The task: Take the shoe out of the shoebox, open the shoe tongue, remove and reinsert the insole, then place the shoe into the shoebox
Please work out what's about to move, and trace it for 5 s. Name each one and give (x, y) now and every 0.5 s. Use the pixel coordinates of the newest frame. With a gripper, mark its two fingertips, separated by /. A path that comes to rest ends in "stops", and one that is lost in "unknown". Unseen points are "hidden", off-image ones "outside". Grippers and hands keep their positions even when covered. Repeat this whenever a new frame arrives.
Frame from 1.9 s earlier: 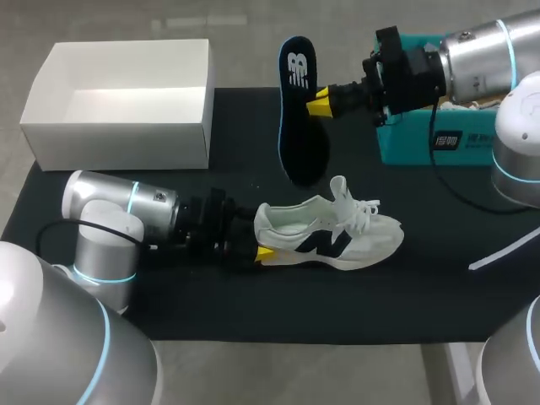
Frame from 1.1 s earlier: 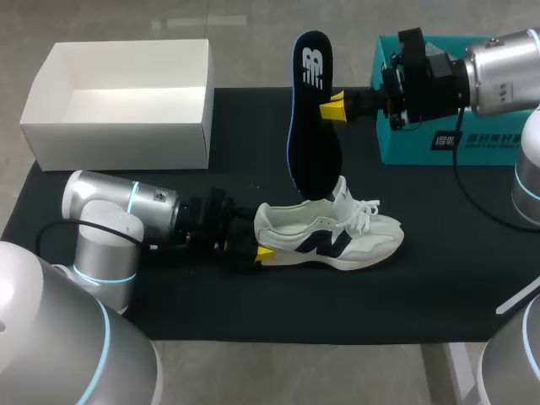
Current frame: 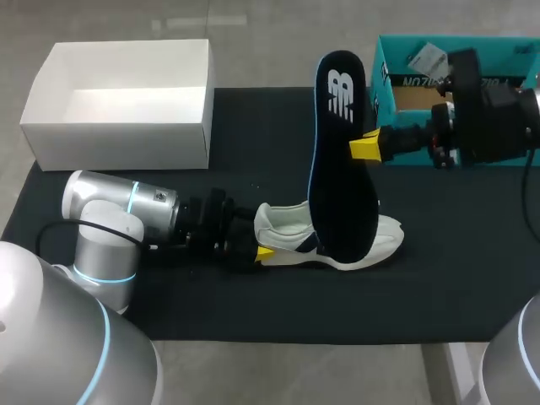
black and blue insole: (343, 161) (353, 172) (357, 176) stops
robot's left gripper: (275, 226)/(274, 252) (275, 226)/(274, 252) (275, 226)/(274, 252) (275, 226)/(274, 252) (273, 222)/(275, 251) (266, 210)/(270, 240) (269, 205)/(272, 235) (273, 204)/(271, 236) (262, 198)/(264, 233) stops
robot's right gripper: (351, 151)/(352, 151) (364, 167)/(364, 166) stops

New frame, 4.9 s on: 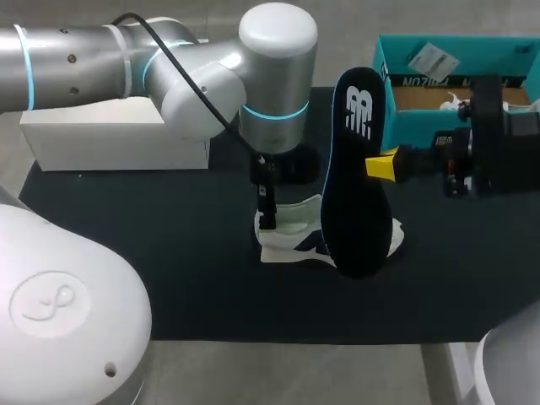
white sneaker: (327, 232) (327, 232) (327, 232) (327, 232) (327, 232) (326, 233) (325, 234) (316, 224) (302, 208) (299, 203) (292, 198)
robot's left gripper: (264, 195)/(267, 230) (264, 195)/(267, 230) (264, 195)/(267, 230) (280, 189)/(283, 223) (307, 185)/(310, 212) (317, 207)/(317, 210) (315, 214)/(315, 215) (308, 206)/(308, 207) (303, 185)/(302, 186) (304, 181)/(303, 182) (301, 175)/(300, 175)

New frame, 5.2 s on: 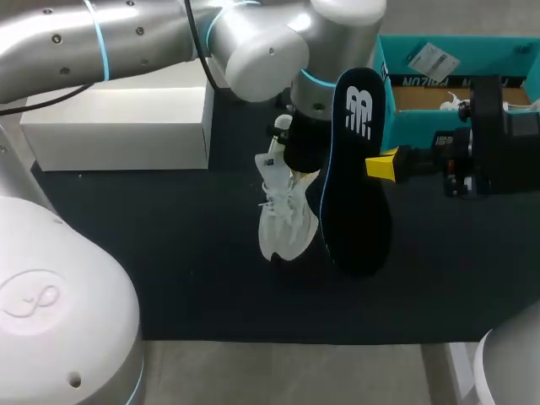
white sneaker: (288, 196) (292, 195) (296, 194) (298, 197) (297, 199) stops
black and blue insole: (357, 176) (357, 176) (357, 176) (357, 176) (357, 176) (357, 176) (357, 176) (357, 176) (378, 147) (392, 129) (400, 117)
robot's left gripper: (299, 175)/(298, 175) (298, 178)/(297, 178) (303, 179)/(303, 179) (309, 181)/(308, 180) (308, 181)/(307, 181) (304, 183)/(303, 183) (323, 183)/(308, 178) (350, 147)/(307, 145) (351, 114)/(307, 123) (343, 99)/(305, 115) (339, 100)/(305, 117)
robot's right gripper: (367, 169)/(368, 168) (367, 169)/(368, 168) (367, 169)/(368, 168) (367, 169)/(368, 168) (367, 169)/(368, 168) (367, 169)/(368, 168) (367, 169)/(368, 168) (367, 169)/(368, 168) (387, 140)/(388, 140) (410, 109)/(410, 109) (407, 101)/(407, 101)

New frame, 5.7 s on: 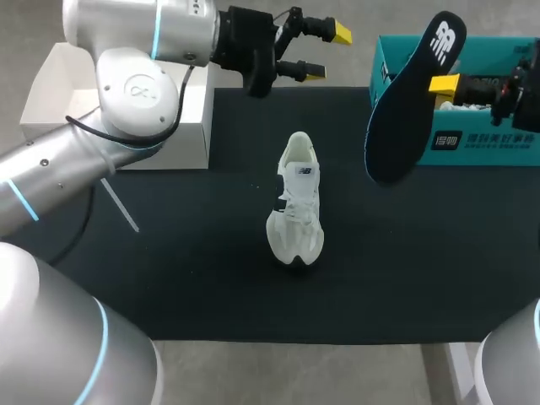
black and blue insole: (413, 101) (400, 92) (387, 82) (377, 74) (375, 71) (369, 66) (361, 68) (355, 68) (356, 69) (353, 64) (347, 59)
robot's left gripper: (349, 41)/(327, 72) (346, 46)/(332, 79) (354, 56)/(343, 88) (367, 69)/(358, 93) (371, 82)/(368, 91) (374, 86)/(373, 88) (362, 83)/(361, 85) (355, 82)/(355, 84) (355, 86)/(354, 87) (355, 78)/(354, 79) (344, 73)/(344, 75)
robot's right gripper: (430, 85)/(430, 86) (419, 61)/(418, 62) (397, 48)/(397, 48) (379, 54)/(380, 55) (374, 52)/(374, 53) (376, 38)/(378, 47) (395, 23)/(399, 54) (403, 13)/(409, 44) (405, 8)/(412, 39) (410, 10)/(413, 42) (412, 13)/(414, 46)

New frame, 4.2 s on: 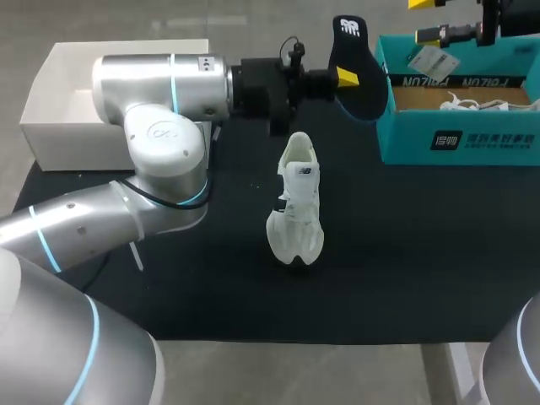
black and blue insole: (357, 70) (351, 60) (344, 59) (340, 60) (340, 64) (341, 68) (341, 73) (339, 74) (338, 71) (334, 72) (333, 77)
robot's left gripper: (357, 83)/(357, 85) (350, 74)/(350, 75) (342, 70)/(342, 72) (338, 65)/(338, 67) (339, 57)/(339, 59) (338, 55)/(338, 57) (341, 51)/(340, 53) (339, 48)/(338, 48) (338, 42)/(337, 42) (333, 40)/(333, 40) (332, 43)/(332, 42)
robot's right gripper: (408, 5)/(414, 36) (411, 11)/(414, 44) (409, 15)/(412, 49) (403, 22)/(406, 57) (399, 21)/(404, 56) (397, 21)/(402, 56) (394, 22)/(400, 58) (394, 21)/(401, 58) (392, 23)/(399, 60) (390, 23)/(398, 61) (384, 27)/(396, 65)

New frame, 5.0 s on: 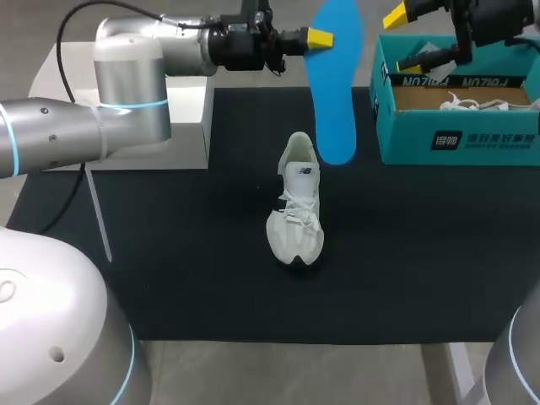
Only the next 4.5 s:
black and blue insole: (333, 77) (325, 85) (322, 88) (318, 86) (319, 77) stops
robot's left gripper: (332, 43)/(332, 42) (324, 52)/(325, 50) (321, 55)/(321, 54) (315, 52)/(315, 51) (316, 46)/(316, 44) stops
robot's right gripper: (384, 27)/(396, 65) (381, 13)/(410, 52) outside/(395, 29) (333, 2)/(386, 15) (312, 12)/(369, 16) (299, 20)/(356, 22) (293, 16)/(351, 17) (294, 17)/(352, 18) (294, 17)/(352, 18) (304, 2)/(360, 13)

